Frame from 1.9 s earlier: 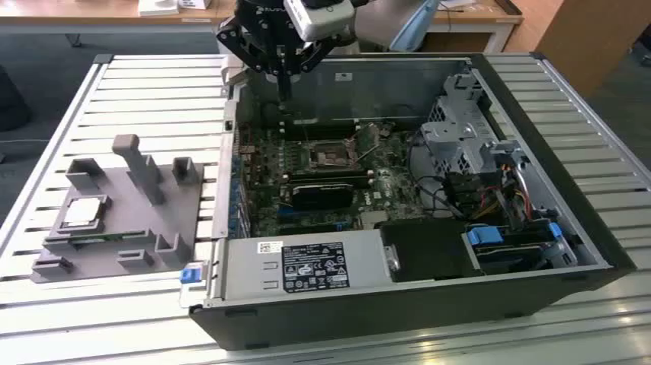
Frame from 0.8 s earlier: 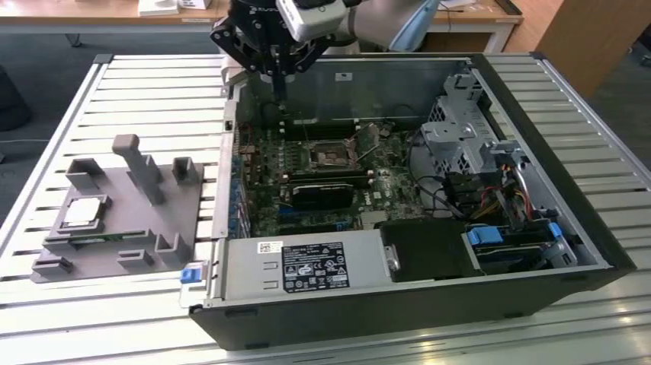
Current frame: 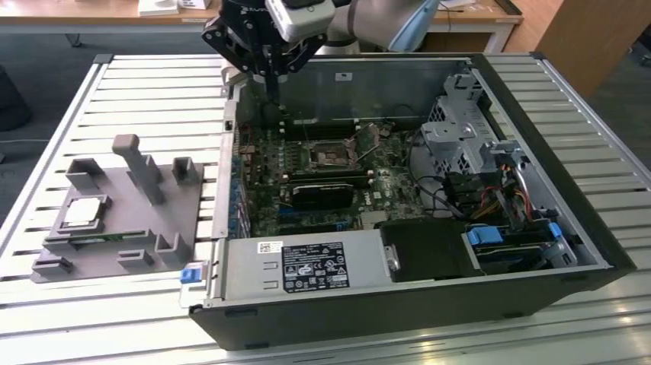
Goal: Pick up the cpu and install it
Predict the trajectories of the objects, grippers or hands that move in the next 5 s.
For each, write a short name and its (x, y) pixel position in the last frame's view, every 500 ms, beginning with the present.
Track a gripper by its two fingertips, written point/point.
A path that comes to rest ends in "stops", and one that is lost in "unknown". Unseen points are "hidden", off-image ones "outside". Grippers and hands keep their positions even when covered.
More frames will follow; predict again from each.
gripper: (275, 110)/(274, 110) (271, 110)/(271, 110) (268, 111)/(268, 111) (266, 111)/(266, 111) (265, 111)/(264, 111) (263, 111)/(263, 111) (262, 111)/(261, 111) (260, 111)/(260, 111) stops

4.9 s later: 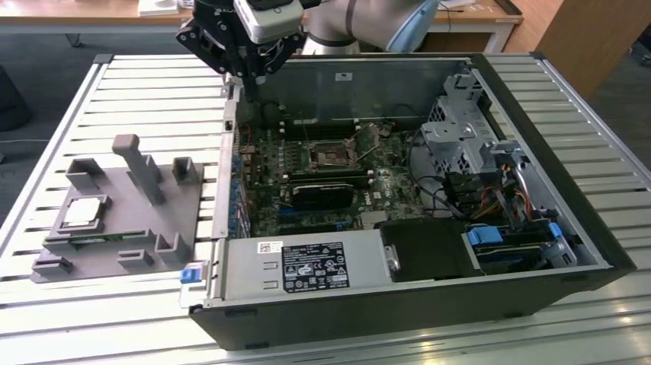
gripper: (255, 112)/(255, 112) (253, 112)/(253, 112) (252, 112)/(251, 112) (249, 112)/(249, 112) (247, 113)/(247, 113) (245, 113)/(245, 113) (243, 113)/(243, 113) (241, 113)/(241, 113) (239, 113)/(239, 113) stops

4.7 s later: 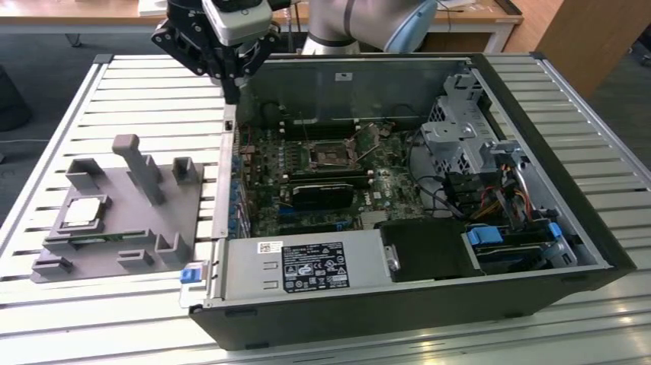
gripper: (236, 113)/(236, 113) (234, 114)/(234, 114) (232, 114)/(232, 114) (231, 114)/(230, 114) (229, 114)/(228, 114) (226, 114)/(226, 114) (224, 115)/(224, 115) (222, 115)/(222, 115) (220, 115)/(220, 115) stops

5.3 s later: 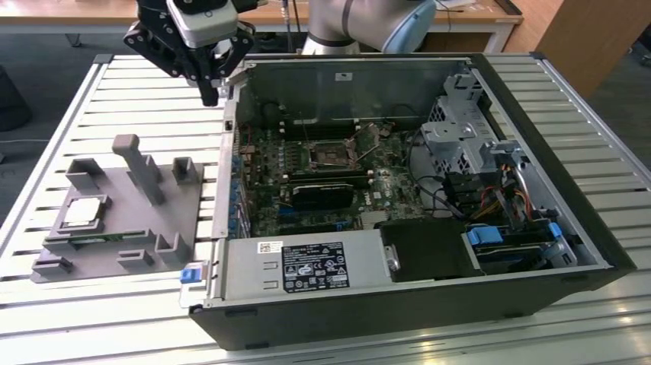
gripper: (214, 116)/(214, 116) (213, 116)/(212, 116) (211, 116)/(210, 116) (209, 116)/(208, 116) (207, 116)/(206, 116) (205, 117)/(205, 117) (203, 117)/(203, 117) (201, 117)/(201, 117) (199, 117)/(199, 117) stops

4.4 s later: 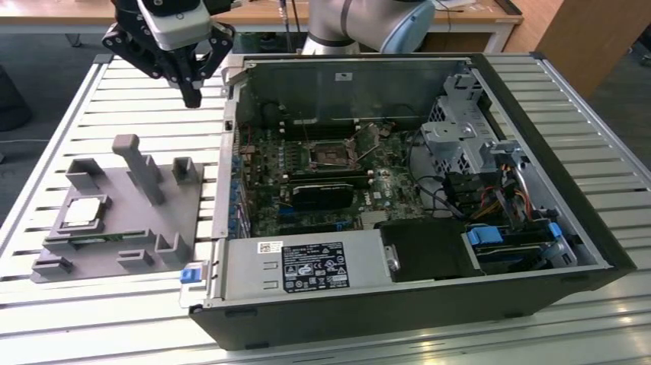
gripper: (198, 117)/(197, 117) (195, 118)/(195, 118) (193, 118)/(193, 118) (191, 118)/(190, 118) (189, 118)/(188, 118) (187, 119)/(186, 119) (185, 119)/(184, 119) (182, 119)/(182, 119) (180, 119)/(179, 119) (176, 120)/(176, 120) (171, 120)/(171, 120)

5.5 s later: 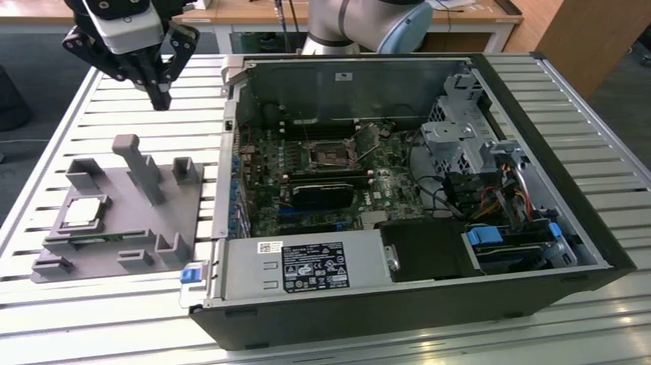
gripper: (167, 120)/(167, 120) (164, 121)/(164, 121) (161, 121)/(161, 121) (158, 121)/(158, 121) (155, 122)/(155, 122) (153, 122)/(152, 122) (150, 122)/(149, 122) (147, 122)/(146, 122) (144, 123)/(143, 123) (141, 123)/(141, 123) (138, 123)/(138, 123)

